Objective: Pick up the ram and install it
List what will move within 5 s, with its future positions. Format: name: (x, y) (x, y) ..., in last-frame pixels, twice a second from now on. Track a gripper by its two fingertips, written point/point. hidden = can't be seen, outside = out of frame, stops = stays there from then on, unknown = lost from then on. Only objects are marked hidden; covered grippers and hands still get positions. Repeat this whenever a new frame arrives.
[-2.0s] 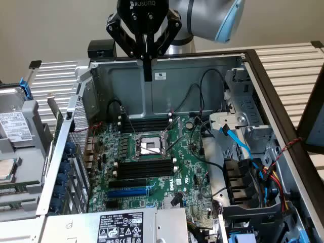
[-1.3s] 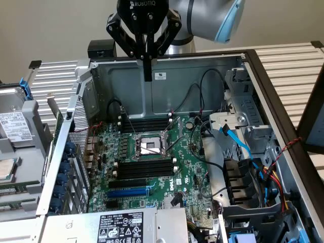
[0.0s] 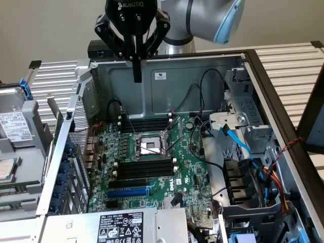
black Robotiq two-finger gripper: (136, 83)/(140, 83) (124, 84)/(129, 83) (112, 85)/(118, 84) (100, 86)/(106, 86) (87, 88)/(95, 87) (74, 89)/(84, 89) (61, 91)/(71, 90) (49, 93)/(59, 92) (36, 95)/(46, 94) (24, 96)/(34, 96) (11, 98)/(22, 98)

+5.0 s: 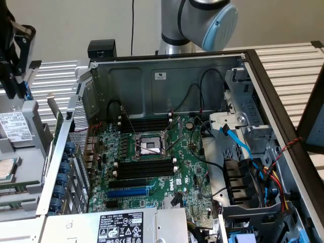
black Robotiq two-finger gripper: (11, 98)/(22, 98) (4, 100)/(9, 100) (0, 102)/(2, 101) outside outside outside outside outside outside outside outside

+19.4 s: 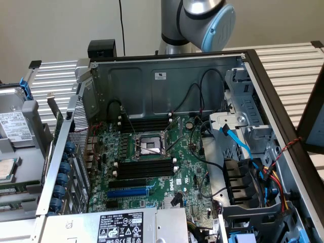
black Robotiq two-finger gripper: outside outside outside outside (9, 188)/(11, 182) (9, 189)/(12, 183) (10, 191)/(12, 185) (10, 194)/(12, 188) (8, 198)/(11, 192) (9, 203)/(11, 197) (10, 206)/(12, 201)

